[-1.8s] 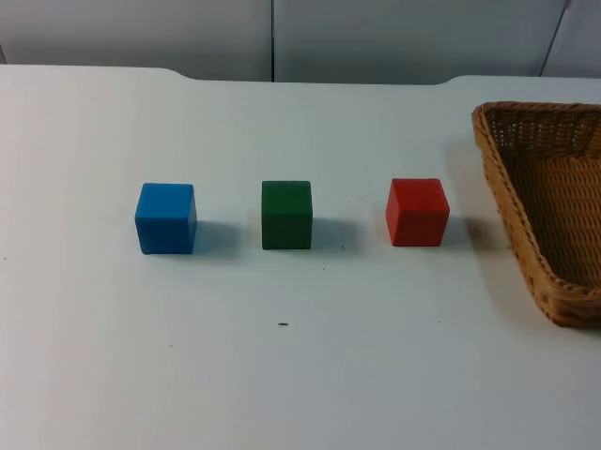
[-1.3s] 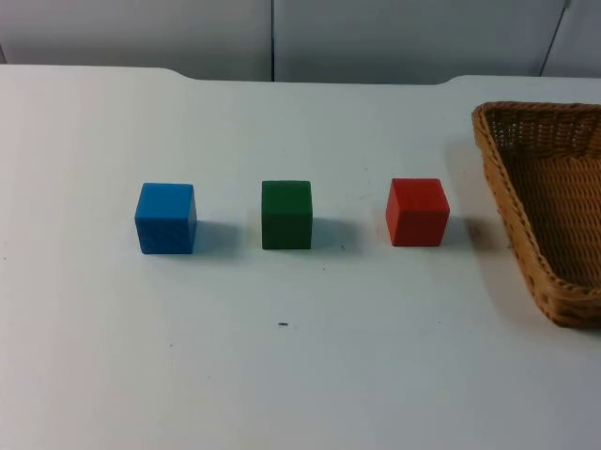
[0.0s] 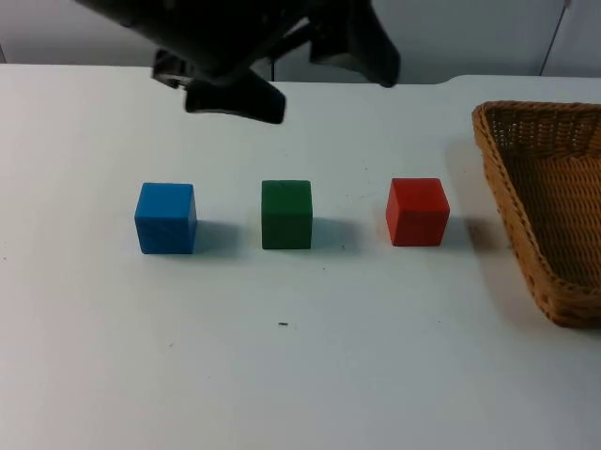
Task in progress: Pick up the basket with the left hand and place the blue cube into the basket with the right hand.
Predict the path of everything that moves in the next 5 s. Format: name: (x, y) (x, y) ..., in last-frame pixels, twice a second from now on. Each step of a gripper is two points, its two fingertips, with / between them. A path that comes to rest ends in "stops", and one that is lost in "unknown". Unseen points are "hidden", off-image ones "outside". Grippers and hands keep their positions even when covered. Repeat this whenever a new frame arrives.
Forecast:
wicker basket: (562, 210) (562, 210) (562, 210) (562, 210) (562, 210) (562, 209) (572, 208) (582, 124) (484, 97) (359, 89) (234, 81)
robot's left gripper: (293, 108)/(381, 78) (410, 211)/(501, 190) (474, 264)/(565, 246) (494, 278)/(586, 261) (508, 282)/(599, 267) (516, 281)/(584, 268) (544, 268)/(555, 265) (567, 180)/(579, 175) (477, 142)/(489, 137) (273, 132)/(284, 126) (100, 107)/(112, 101)

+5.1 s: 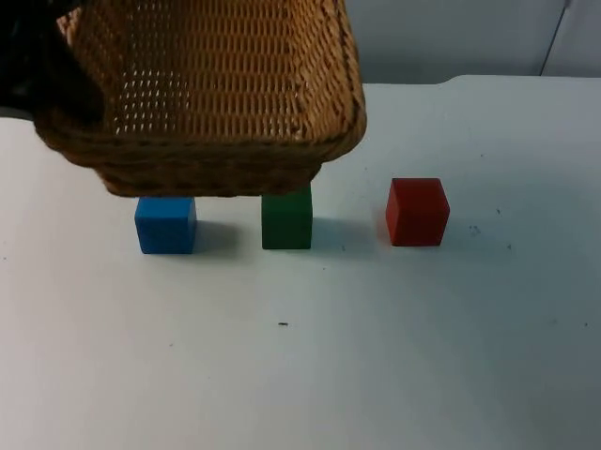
wicker basket: (208, 80) (99, 127) (61, 157) (39, 172) (36, 161) (23, 137) (25, 144) (26, 149) stops
robot's left gripper: (81, 113)/(92, 108) outside outside outside outside outside outside stops
robot's right gripper: outside outside outside outside (258, 26)/outside (193, 110)/(246, 64) (162, 194)/(201, 140) (148, 215)/(182, 161) (157, 243)/(186, 193) (164, 247)/(184, 211) (163, 238)/(184, 208)

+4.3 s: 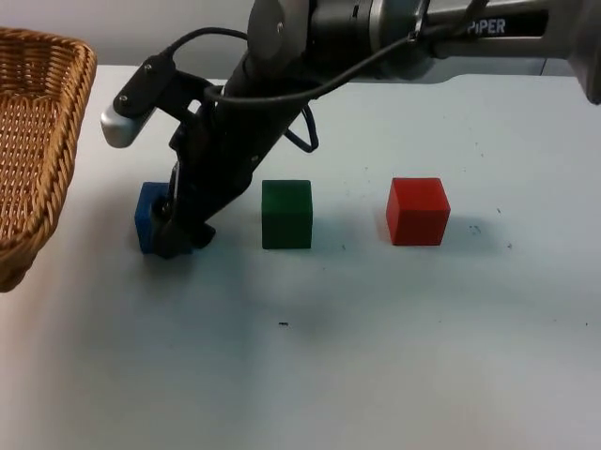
wicker basket: (27, 151) (27, 150) (28, 147) (29, 143) (30, 139) (32, 136) (33, 138) (35, 134) (52, 133) (65, 169) (71, 192)
blue cube: (166, 218) (162, 214) (167, 166) (137, 29) (11, 4) hidden hidden (1, 141) (15, 132) (36, 171) (51, 193)
robot's right gripper: (159, 249)/(186, 201) (164, 240)/(183, 208) (167, 189)/(193, 161) outside outside outside outside outside/(3, 80) outside outside outside

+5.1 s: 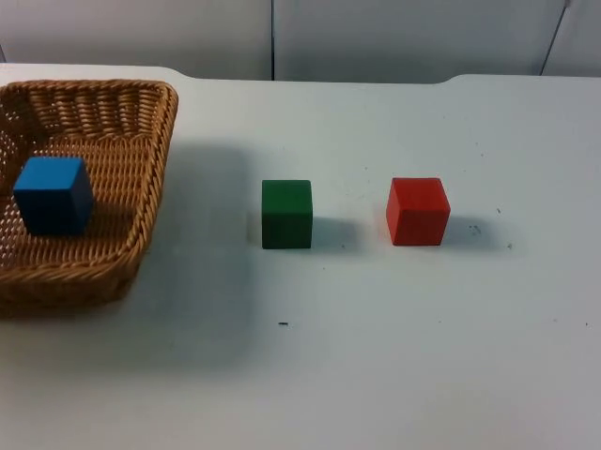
blue cube: (54, 196) (55, 210) stops
robot's right gripper: outside outside outside outside outside outside outside (550, 121)/outside outside stops

